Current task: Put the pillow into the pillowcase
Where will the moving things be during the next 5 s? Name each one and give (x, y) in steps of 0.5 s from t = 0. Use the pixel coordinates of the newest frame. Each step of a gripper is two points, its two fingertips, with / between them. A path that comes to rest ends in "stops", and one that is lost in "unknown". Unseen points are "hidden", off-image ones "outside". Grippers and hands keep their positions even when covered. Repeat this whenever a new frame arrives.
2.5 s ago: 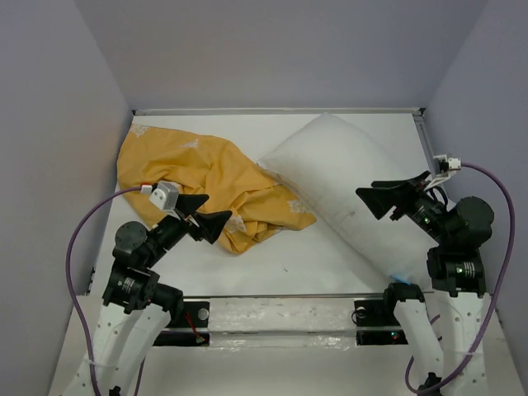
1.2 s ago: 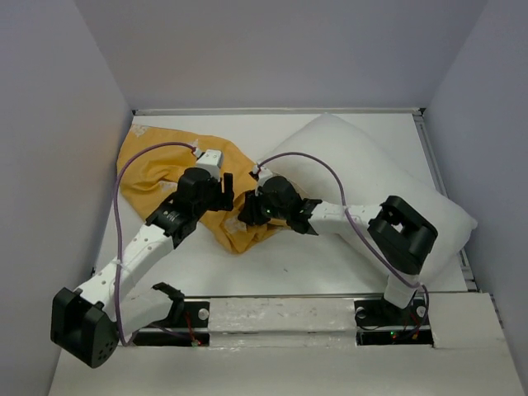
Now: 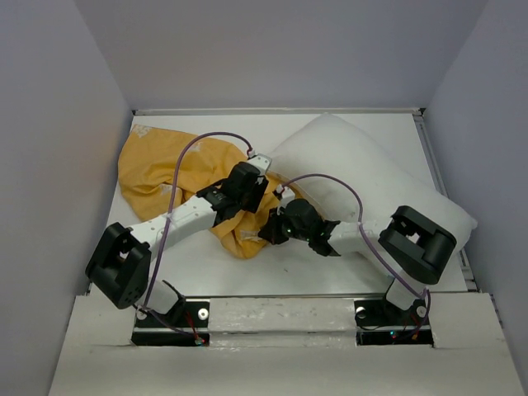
white pillow: (367, 200) (367, 200) (367, 200) (367, 200) (367, 200) (370, 201) (382, 193) (363, 232) (360, 232) (352, 223) (347, 212)
yellow pillowcase: (205, 186) (206, 189) (208, 193) (210, 196) (213, 196) (213, 194) (214, 193) (199, 189) (195, 187) (190, 182) (198, 182)
robot's left gripper: (241, 193)/(255, 200) (247, 198)/(247, 198) (250, 175)/(250, 175) (252, 191)/(252, 191) (245, 170)/(245, 170) (251, 163)/(251, 163) (251, 161)/(251, 161) (248, 150)/(248, 150) (245, 154)/(245, 154) (251, 166)/(251, 166) (250, 150)/(250, 150)
robot's right gripper: (258, 234)/(258, 234) (261, 234)/(261, 234) (269, 247)/(271, 246) (269, 214)/(269, 213) (276, 176)/(296, 168) (310, 160)/(310, 160) (354, 151)/(354, 151) (314, 222)/(314, 222) (306, 232)/(306, 232) (294, 212)/(294, 212) (285, 188)/(285, 188)

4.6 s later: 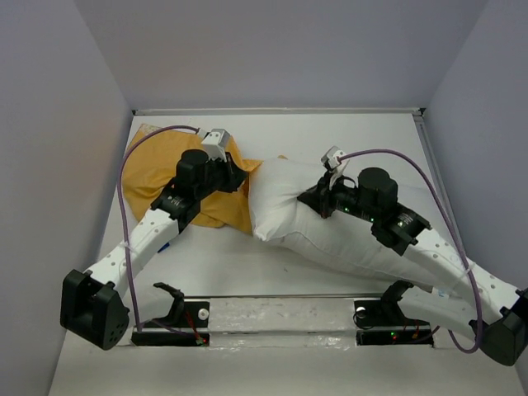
white pillow: (350, 221) (355, 211) (395, 209) (394, 199) (386, 198) stops
yellow pillowcase: (189, 181) (203, 181) (227, 177) (223, 185) (211, 192) (208, 192) (206, 193) (205, 194) stops
robot's left gripper: (246, 173)/(246, 173) (265, 143)/(265, 143) (252, 150)/(252, 150) (206, 134)/(206, 134) (266, 137)/(266, 137) (276, 146)/(276, 146) (275, 149)/(275, 149) (224, 177)/(249, 183) (239, 202)/(262, 209) (252, 194)/(252, 194) (238, 208)/(238, 208)
robot's right gripper: (298, 194)/(298, 194) (290, 191)/(290, 191) (360, 171)/(360, 171) (369, 144)/(369, 144) (322, 160)/(341, 156) (268, 208)/(280, 199) (258, 193)/(258, 193) (248, 190)/(248, 190) (246, 187)/(246, 187) (244, 185)/(255, 185) (255, 180)/(269, 182)

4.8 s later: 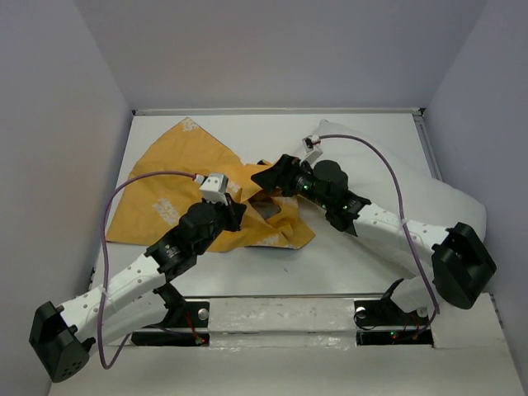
white pillow: (384, 196) (387, 203) (388, 204) (388, 204) (388, 204) (388, 204) (388, 204) (390, 205) (377, 216) (363, 236) (359, 238)
robot's left gripper: (245, 205)/(245, 205) (221, 212)/(221, 212) (199, 202)/(226, 199) (226, 180)/(253, 182) (229, 166)/(241, 167) (234, 173)/(234, 173) (238, 172)/(238, 172) (241, 173)/(241, 173) (242, 161)/(242, 161) (240, 147)/(240, 147) (234, 137)/(234, 137)
robot's right gripper: (252, 176)/(268, 177) (240, 160)/(240, 160) (224, 141)/(224, 141) (229, 149)/(229, 149) (234, 154)/(234, 154) (235, 161)/(235, 161) (296, 163)/(318, 154) (327, 171)/(327, 171) (345, 194)/(345, 194) (329, 233)/(329, 233) (332, 239)/(332, 239)

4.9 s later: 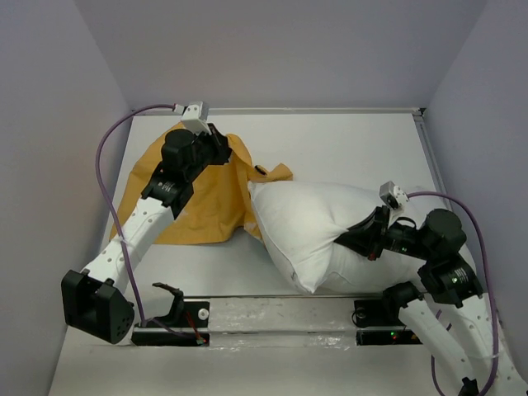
white pillow: (361, 238) (350, 234) (339, 230) (330, 220) (322, 207) (329, 204) (335, 205) stops
yellow pillowcase: (196, 189) (191, 192) (187, 194) (185, 193) (185, 184) (193, 178) (200, 174) (201, 172) (201, 171) (202, 170) (198, 174)
robot's left gripper: (234, 140)/(234, 140) (233, 145)/(233, 145) (228, 167)/(228, 167) (228, 169)/(228, 169) (227, 167)/(227, 167) (259, 153)/(259, 153) (224, 147)/(242, 148) (225, 209)/(234, 207) (240, 189)/(247, 187) (244, 178)/(244, 178) (242, 186)/(242, 186)
robot's right gripper: (332, 237)/(332, 237) (326, 227)/(326, 227) (276, 210)/(276, 210) (274, 196)/(274, 196) (255, 186)/(255, 186) (267, 168)/(267, 168) (280, 168)/(280, 168) (279, 168)/(279, 168) (280, 167)/(280, 167) (280, 167)/(280, 167) (283, 155)/(283, 155)

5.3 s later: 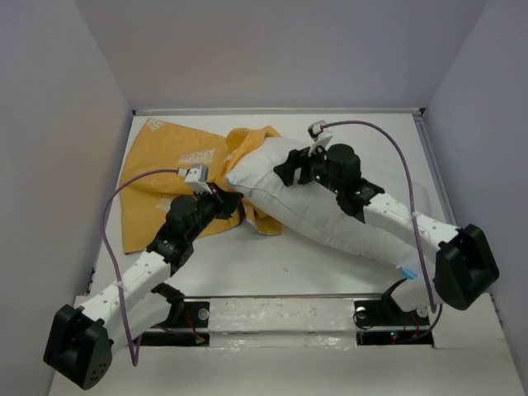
white pillow: (331, 202) (322, 203) (310, 203) (310, 204) (316, 213) (316, 214) (317, 214) (321, 215) (328, 215) (326, 215) (318, 235)
yellow pillowcase: (191, 180) (183, 182) (171, 185) (172, 189) (177, 198) (177, 199) (185, 202) (196, 208) (199, 210) (203, 211) (203, 218)
robot's left gripper: (241, 193)/(241, 193) (238, 198)/(238, 198) (241, 176)/(241, 176) (263, 212)/(264, 212) (224, 144)/(244, 147) (227, 197)/(239, 198) (260, 192)/(260, 192) (296, 186)/(296, 186) (272, 185)/(272, 185) (290, 186)/(290, 186) (307, 197)/(307, 197)
robot's right gripper: (275, 167)/(293, 160) (254, 187)/(255, 186) (244, 175)/(244, 175) (247, 193)/(247, 193) (254, 216)/(254, 216) (255, 216)/(255, 216) (251, 215)/(251, 215) (250, 217)/(250, 217) (279, 220)/(298, 210) (295, 217)/(295, 217) (285, 228)/(285, 228)

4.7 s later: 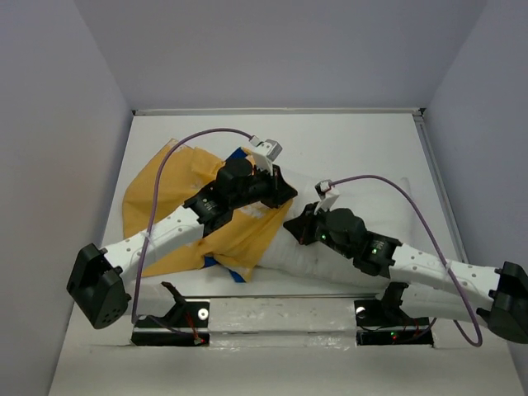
white pillow: (322, 228) (315, 240) (315, 240) (315, 238) (317, 234) (330, 228) (329, 230) (324, 232) (329, 219) (328, 206) (325, 199)
yellow pillowcase: (204, 213) (203, 221) (196, 223) (196, 223) (195, 221) (208, 204) (208, 202) (214, 201) (228, 189) (224, 179) (218, 172)
robot's left gripper: (298, 192)/(298, 192) (295, 192)/(307, 199) (246, 146)/(267, 151) (260, 179)/(262, 180) (303, 157)/(303, 157) (269, 144)/(290, 153) (271, 165)/(284, 172) (294, 163)/(294, 163) (307, 174)/(307, 174) (295, 158)/(316, 168) (223, 233)/(241, 231)
robot's right gripper: (283, 225)/(283, 225) (286, 229)/(286, 229) (275, 224)/(292, 214) (288, 206)/(306, 197) (303, 192)/(303, 192) (325, 184)/(325, 184) (314, 188)/(314, 188) (298, 204)/(298, 204) (308, 179)/(308, 179) (317, 165)/(317, 165) (307, 138)/(324, 141)

